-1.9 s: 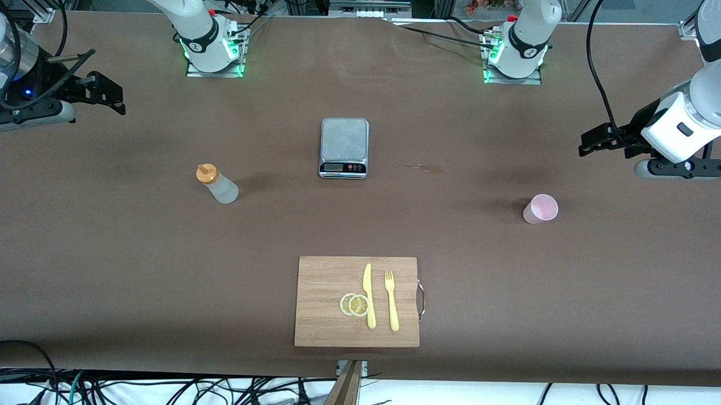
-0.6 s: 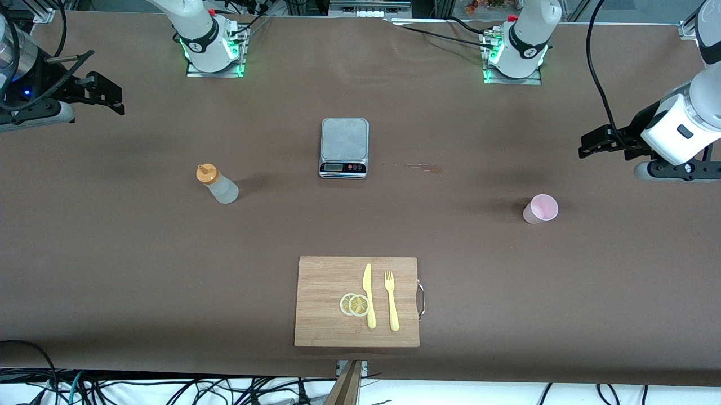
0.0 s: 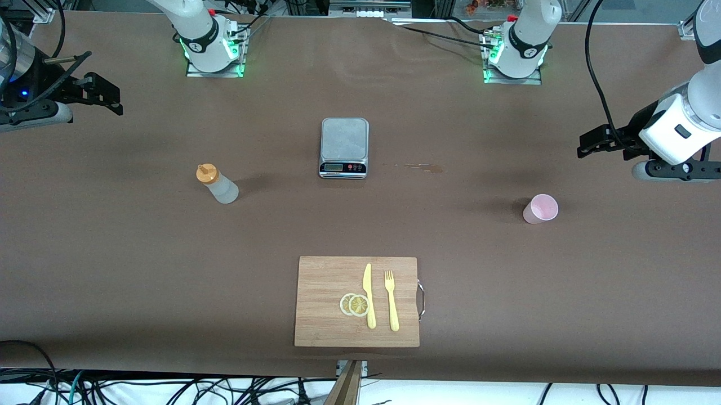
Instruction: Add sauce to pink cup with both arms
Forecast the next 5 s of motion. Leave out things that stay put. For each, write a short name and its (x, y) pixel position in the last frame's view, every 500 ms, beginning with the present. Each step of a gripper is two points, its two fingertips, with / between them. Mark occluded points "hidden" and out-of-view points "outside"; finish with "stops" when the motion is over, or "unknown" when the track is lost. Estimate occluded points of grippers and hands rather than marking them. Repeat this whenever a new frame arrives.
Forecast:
left gripper: (122, 114)/(72, 121) (122, 114)/(72, 121) (121, 114)/(72, 121) (117, 107)/(67, 114) (117, 102)/(67, 110) stops
right gripper: (578, 158)/(624, 160) (579, 160)/(626, 162) (579, 161)/(626, 163) (579, 164)/(625, 166) (576, 175)/(620, 176) (563, 193)/(600, 195) (550, 205)/(582, 208) (545, 205)/(575, 208) (543, 206)/(570, 209) (544, 207)/(564, 209) (550, 208)/(557, 209)

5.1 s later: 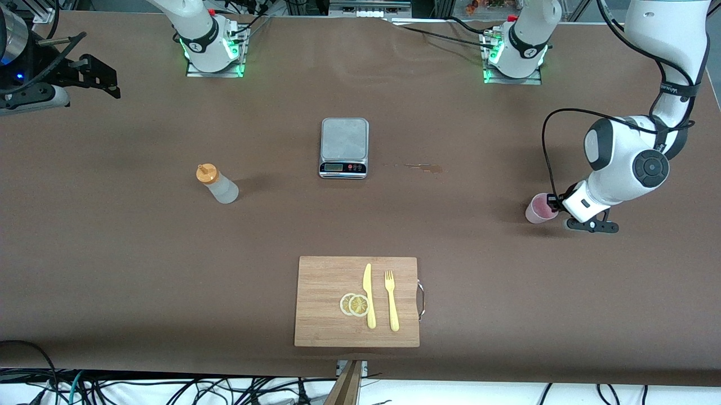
pink cup: (542, 208) (523, 211) (452, 182) (380, 153) (356, 128) (349, 130) (346, 130) hidden hidden (346, 133) (346, 133)
left gripper: (119, 98)/(70, 106) (118, 97)/(69, 105) (118, 97)/(68, 105) (117, 97)/(68, 105) (117, 97)/(68, 105) (117, 97)/(68, 105) (117, 97)/(68, 105) (117, 97)/(68, 105) (117, 97)/(67, 105) (104, 94)/(49, 102) (99, 90)/(46, 97)
right gripper: (551, 208)/(557, 209) (535, 210)/(540, 211) (460, 184)/(465, 186) (385, 159)/(390, 160) (362, 133)/(367, 134) (356, 132)/(361, 133) (351, 132)/(360, 133) (347, 132)/(363, 134) (339, 131)/(369, 136) (401, 152)/(442, 155) (517, 154)/(562, 157)

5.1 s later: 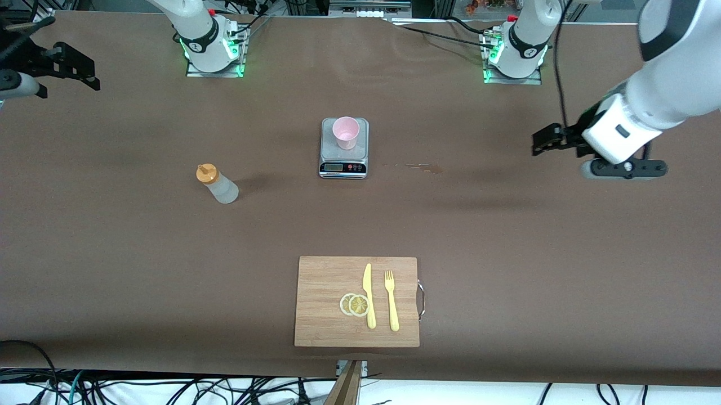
sauce bottle with orange cap: (219, 185) (219, 185) (219, 185) (219, 185) (219, 185) (219, 185) (221, 186) (224, 184) (234, 183) (239, 188) (243, 174)
left gripper: (99, 90)/(46, 97) (115, 108)/(78, 136) (128, 140)/(114, 180) (148, 157)/(144, 195) (181, 165)/(182, 199) (203, 167)/(206, 200) (219, 168)/(225, 204) (235, 171)/(236, 204) (244, 172)/(245, 204) (251, 175)/(252, 197) (254, 162)/(255, 184)
right gripper: (533, 154)/(578, 156) (583, 152)/(629, 158) (594, 150)/(640, 158) (591, 151)/(637, 159) stops

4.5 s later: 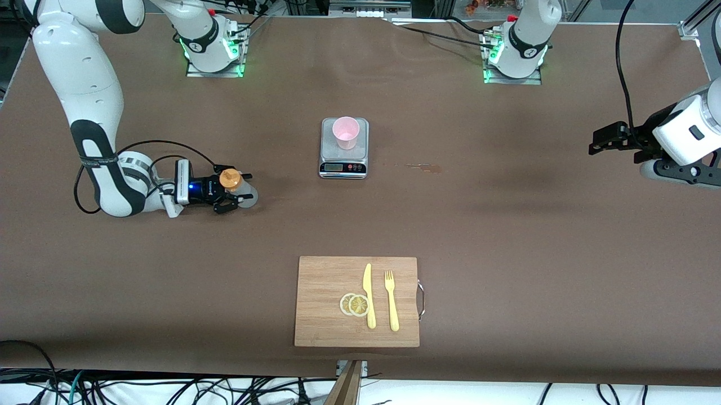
sauce bottle with orange cap: (239, 188) (243, 174) (247, 159) (253, 145) (276, 132) (281, 119) (285, 114) (291, 114) stops
left gripper: (251, 175)/(252, 197) (254, 161)/(256, 184) (257, 147)/(259, 172) (263, 133)/(264, 159) (292, 120)/(284, 145) (297, 113)/(286, 139) (299, 109)/(288, 135) (303, 107)/(292, 133) stops

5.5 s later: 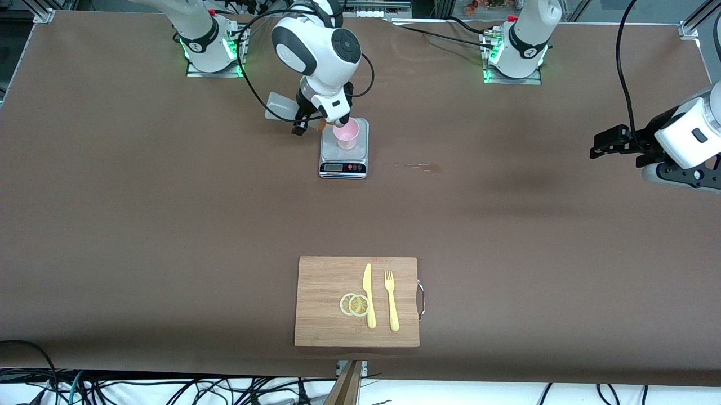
sauce bottle with orange cap: (296, 113) (298, 114) (285, 121) (256, 140) (228, 156) (200, 167) (197, 167) (206, 162) stops
left gripper: (308, 107)/(297, 134) (309, 108)/(300, 135) (297, 116)/(287, 144) (268, 130)/(264, 159) (238, 143)/(239, 169) (208, 156)/(214, 175) (206, 156)/(210, 171) (215, 148)/(223, 170) (190, 156)/(203, 183) (148, 158)/(160, 189) (107, 137)/(110, 177)

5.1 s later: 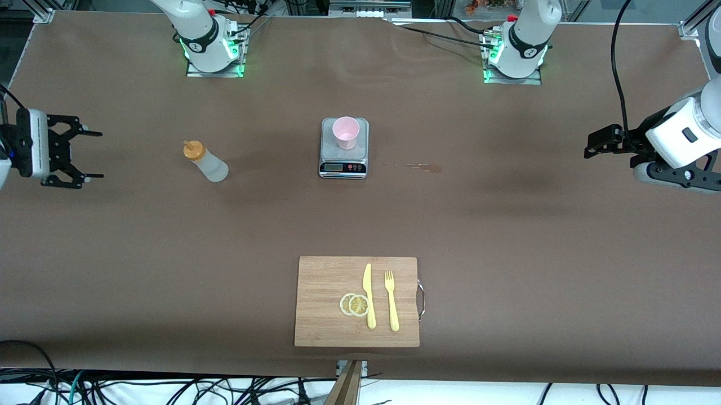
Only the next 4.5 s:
left gripper: (103, 134)/(104, 175) (108, 123)/(88, 160) (114, 137)/(78, 167) (117, 144)/(73, 165) (119, 136)/(73, 144) (115, 136)/(68, 143) (114, 135)/(66, 142) (113, 135)/(64, 142) (110, 135)/(61, 141) (106, 135)/(57, 141)

